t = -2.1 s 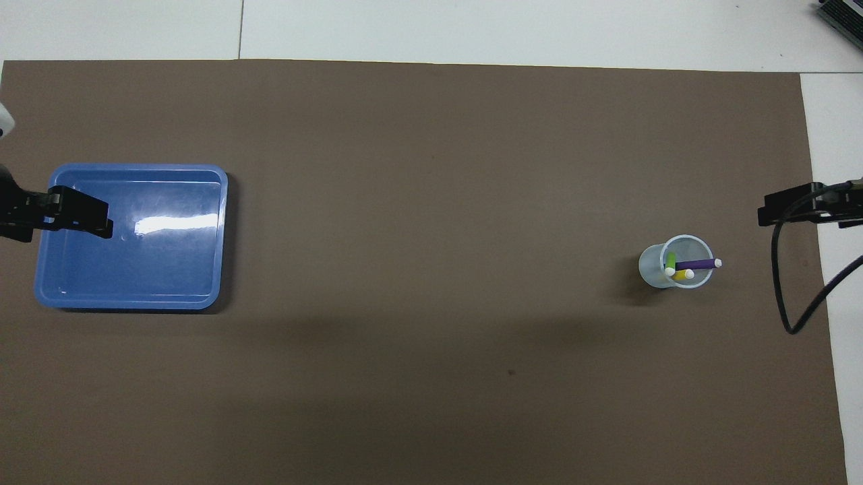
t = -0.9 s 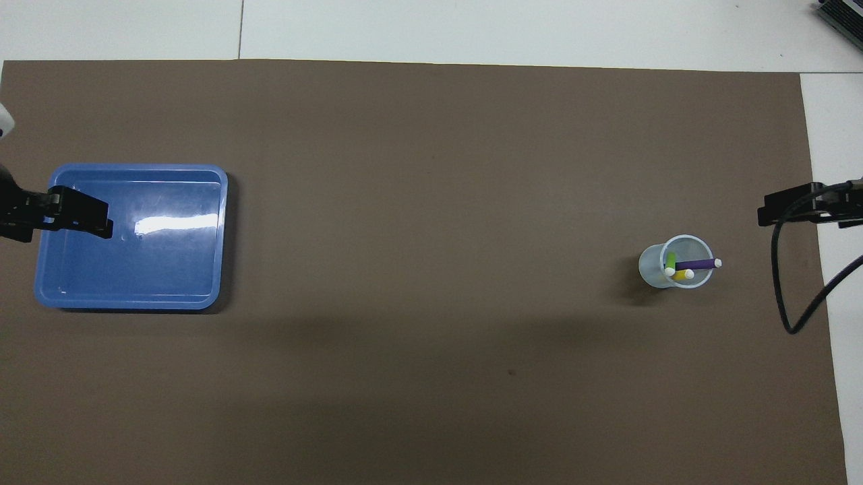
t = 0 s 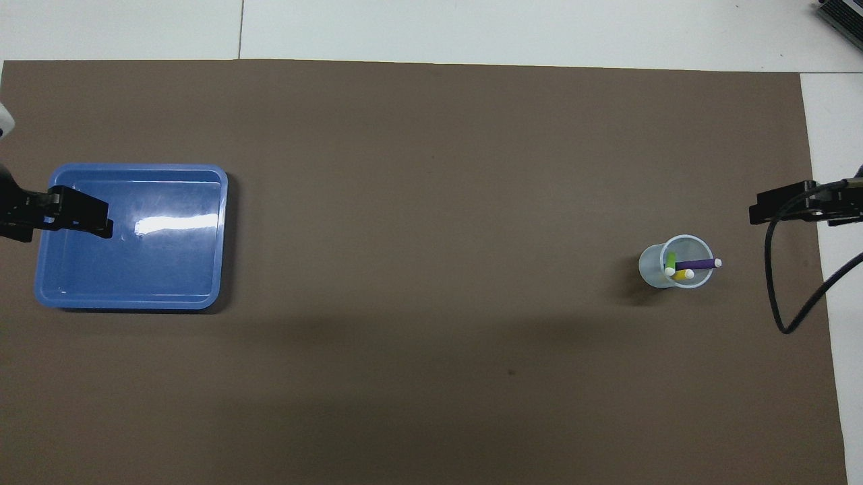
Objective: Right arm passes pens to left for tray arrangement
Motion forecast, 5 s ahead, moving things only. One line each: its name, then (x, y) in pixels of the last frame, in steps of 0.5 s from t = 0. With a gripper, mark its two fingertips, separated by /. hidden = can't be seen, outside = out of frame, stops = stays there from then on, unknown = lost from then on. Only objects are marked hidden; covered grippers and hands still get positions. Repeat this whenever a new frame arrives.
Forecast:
robot's right gripper: (829, 217)/(756, 216) (833, 217)/(759, 215) (836, 217)/(763, 214) (834, 217)/(761, 216) (807, 230)/(740, 231) (795, 234)/(734, 237) (774, 238)/(717, 243) (761, 246)/(706, 250) (751, 253)/(698, 258) (746, 259)/(694, 263) (738, 259)/(692, 264)

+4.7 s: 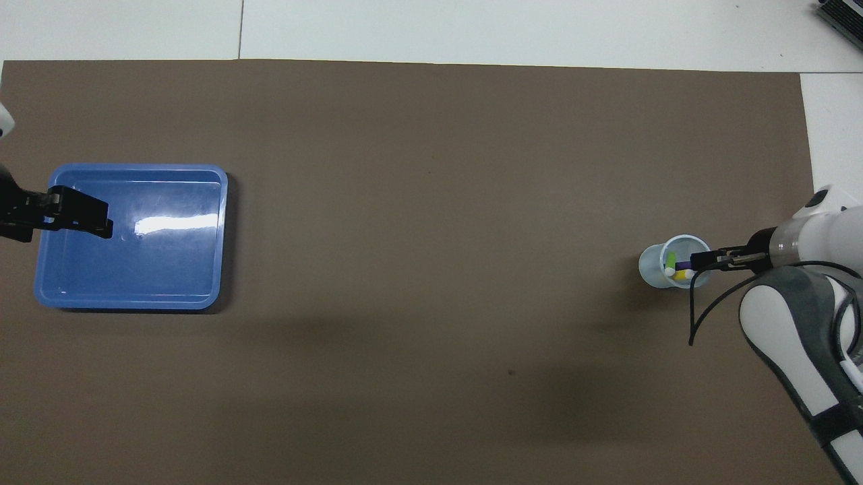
purple pen: (685, 265) (685, 265) (685, 265) (685, 265) (685, 264) (686, 263) (690, 260) (699, 255) (710, 253) (709, 252) (659, 251)
robot's left gripper: (101, 226)/(24, 230) (101, 226)/(23, 230) (105, 229)/(27, 236) (140, 229)/(65, 249) (216, 227)/(153, 273) (279, 223)/(242, 289) (307, 230)/(285, 302) (365, 226)/(369, 299) (377, 222)/(389, 293) (369, 233)/(383, 302) (365, 239)/(378, 307)
robot's right gripper: (741, 258)/(694, 262) (734, 261)/(692, 265) (721, 262)/(699, 265) (718, 261)/(706, 262) (714, 262)/(703, 264) (713, 261)/(703, 262) (719, 255)/(708, 257) (738, 246)/(727, 248) (769, 241)/(757, 243) (745, 245)/(733, 247) (693, 243)/(684, 243)

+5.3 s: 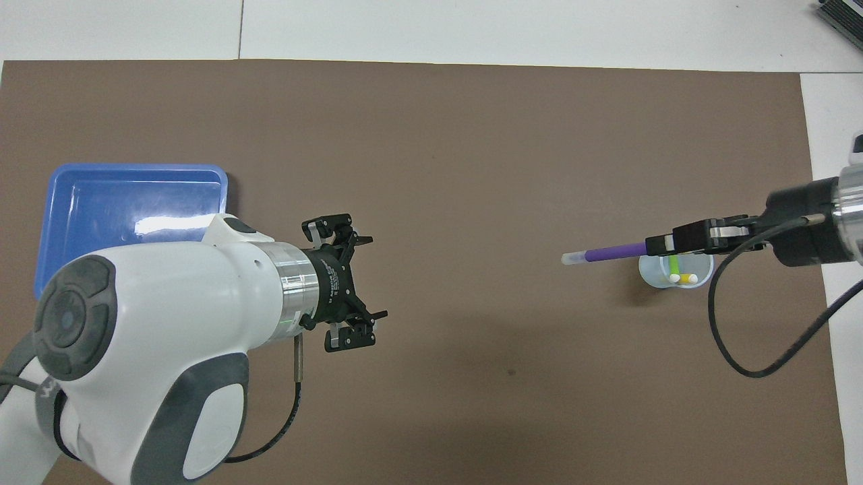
purple pen: (612, 252) (560, 266) (516, 272) (484, 272) (480, 272) (481, 278) (481, 283) (480, 282) (484, 288) (445, 283) (361, 269)
robot's left gripper: (365, 240)/(379, 308) (365, 240)/(379, 308) (388, 239)/(416, 305) (447, 249)/(473, 316) (472, 250)/(494, 313) (476, 261)/(489, 300) (476, 272)/(480, 285) (475, 272)/(478, 285) (480, 279)/(483, 292) (465, 286)/(466, 299) (363, 255)/(360, 267)
robot's right gripper: (658, 248)/(650, 248) (606, 260)/(600, 259) (564, 268)/(557, 267) (529, 269)/(522, 267) (526, 271)/(519, 269) (526, 271)/(519, 269) (523, 271)/(517, 270) (523, 274)/(516, 272) (527, 274)/(516, 270) (543, 275)/(515, 266) (608, 265)/(564, 273)

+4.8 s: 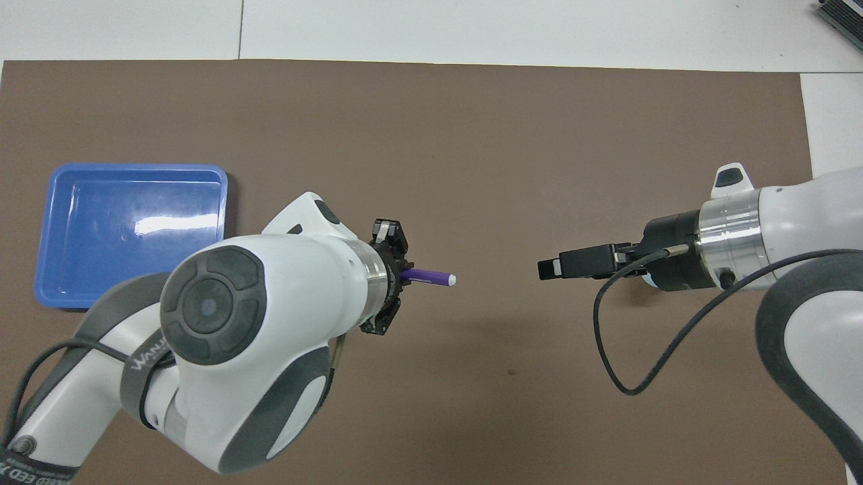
purple pen: (407, 275) (294, 261) (165, 263) (101, 255) (75, 244) (86, 238) (94, 240) (102, 241) stops
yellow pen: hidden (678, 278) (678, 278) hidden hidden hidden hidden (690, 268) (690, 266) (687, 262) (685, 260)
robot's left gripper: (407, 264)/(406, 276) (287, 248)/(281, 258) (172, 250)/(162, 257) (92, 250)/(81, 251) (71, 238)/(60, 237) (92, 233)/(82, 232) (98, 234)/(89, 233) (103, 235)/(83, 233) (95, 230)/(70, 229) (140, 231)/(102, 236) (190, 235)/(149, 256)
robot's right gripper: (574, 272)/(536, 271) (657, 253)/(606, 268) (719, 233)/(665, 256) (724, 239)/(671, 260) (718, 250)/(667, 269) (714, 254)/(666, 272) (705, 263)/(660, 279) (696, 268)/(671, 276) (685, 272)/(680, 274) (699, 271)/(673, 280) (706, 276)/(673, 286)

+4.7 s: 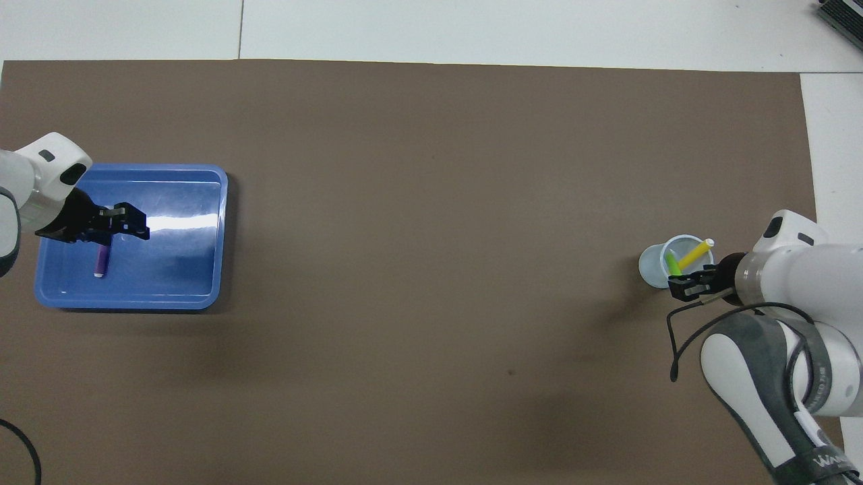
green pen: (674, 267) (675, 268) (676, 268) (676, 268) (682, 265) (694, 265) (698, 269) (644, 274) (593, 279) (551, 286) (522, 292)
robot's left gripper: (167, 232)/(125, 247) (198, 236)/(156, 260) (234, 243)/(188, 275) (296, 256)/(248, 299) (353, 270)/(311, 328) (387, 267)/(348, 333) (383, 275)/(346, 339) (381, 273)/(345, 337) (388, 246)/(368, 316) (429, 231)/(425, 304) (509, 272)/(503, 337)
robot's right gripper: (711, 273)/(672, 286) (700, 277)/(676, 285) (693, 279)/(683, 282) (692, 280)/(682, 283) (705, 276)/(695, 279) (729, 277)/(718, 281) (740, 279)/(729, 284) (677, 286)/(668, 291) (630, 289)/(623, 294) (587, 297)/(581, 303) (560, 303)/(554, 309)

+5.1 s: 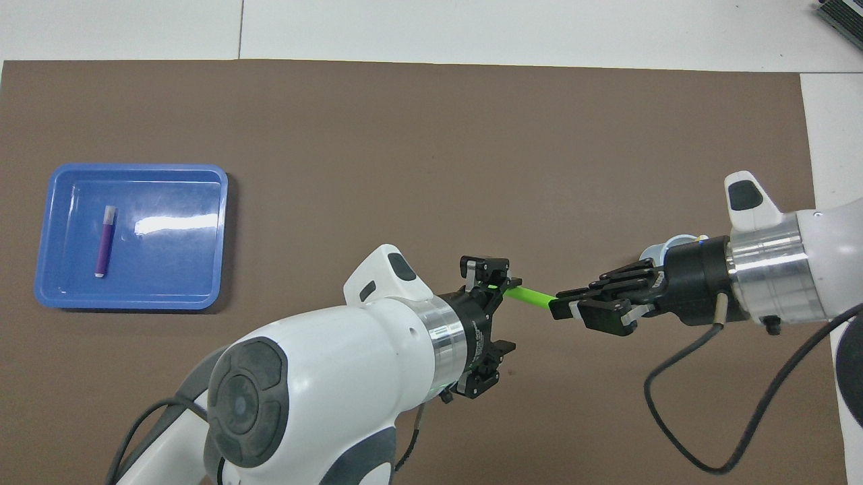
green pen: (522, 292) (519, 296) (515, 304) (514, 308) (513, 311) (467, 308) (359, 292) (238, 274) (158, 260) (137, 244) (140, 234)
robot's left gripper: (513, 278)/(508, 339) (517, 282)/(514, 335) (519, 292)/(518, 321) (515, 295)/(514, 309) (514, 296)/(513, 310) (486, 302)/(483, 315) (379, 283)/(372, 294) (225, 259)/(216, 268) (135, 250)/(125, 254) (120, 239)/(110, 239) (153, 232)/(144, 232)
robot's right gripper: (559, 303)/(554, 309) (556, 304)/(550, 311) (553, 306)/(548, 312) (551, 310)/(545, 317) (550, 311)/(544, 317) (565, 296)/(543, 322) (619, 287)/(583, 320) (681, 262)/(637, 294) (732, 247)/(685, 273) (747, 239)/(702, 258) (736, 229)/(693, 244)

